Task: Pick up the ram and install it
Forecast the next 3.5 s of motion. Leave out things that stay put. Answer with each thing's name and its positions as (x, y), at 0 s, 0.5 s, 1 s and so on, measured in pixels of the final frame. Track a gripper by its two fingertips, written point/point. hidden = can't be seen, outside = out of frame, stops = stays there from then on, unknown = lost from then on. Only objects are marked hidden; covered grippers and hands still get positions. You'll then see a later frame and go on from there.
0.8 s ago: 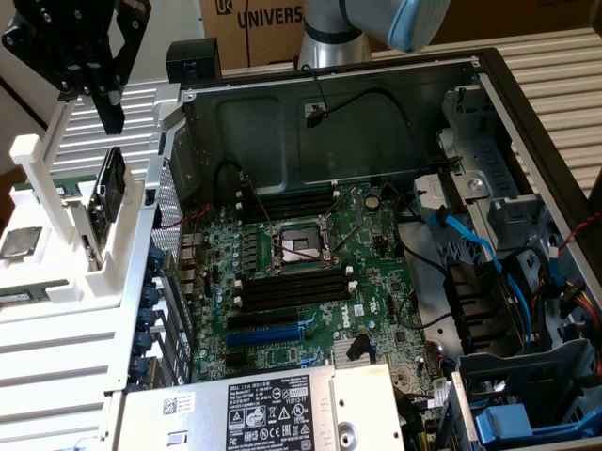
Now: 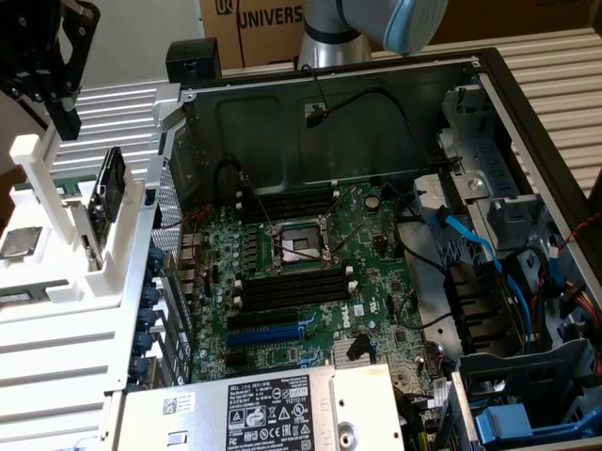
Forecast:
black robot gripper: (68, 139)/(71, 139) (50, 140)/(54, 140) (33, 141)/(36, 141) (15, 142)/(19, 142) (5, 143)/(8, 143) outside outside outside

